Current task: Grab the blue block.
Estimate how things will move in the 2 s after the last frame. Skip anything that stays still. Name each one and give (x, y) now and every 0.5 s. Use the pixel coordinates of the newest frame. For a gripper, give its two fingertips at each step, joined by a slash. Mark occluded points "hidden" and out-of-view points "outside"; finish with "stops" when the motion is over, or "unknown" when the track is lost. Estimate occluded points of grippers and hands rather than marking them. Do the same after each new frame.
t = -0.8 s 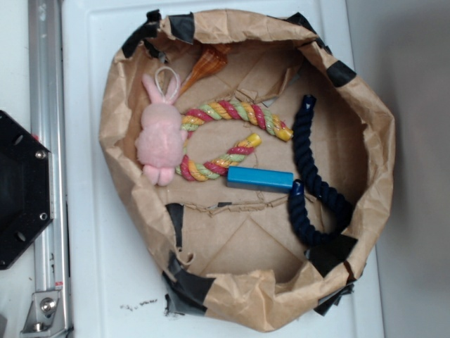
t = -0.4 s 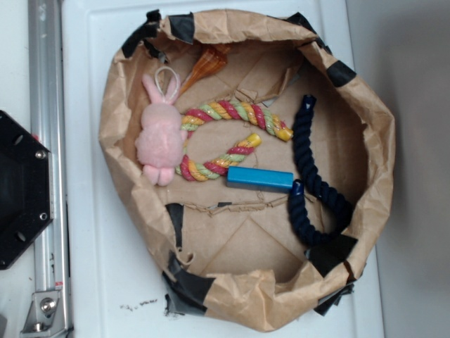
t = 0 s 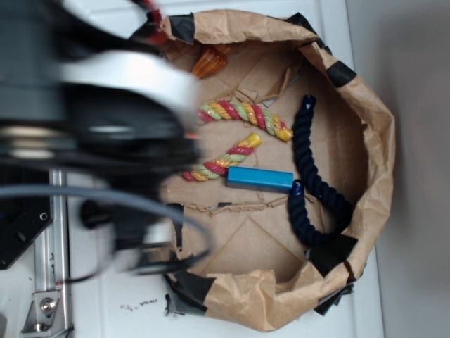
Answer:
dark navy rope: (314, 184) (319, 185) (323, 186) stops
robot's right gripper: (141, 114)/(151, 204) (291, 132)/(296, 199) (295, 171)/(293, 215) (262, 177)/(259, 208) (252, 140)/(253, 179)

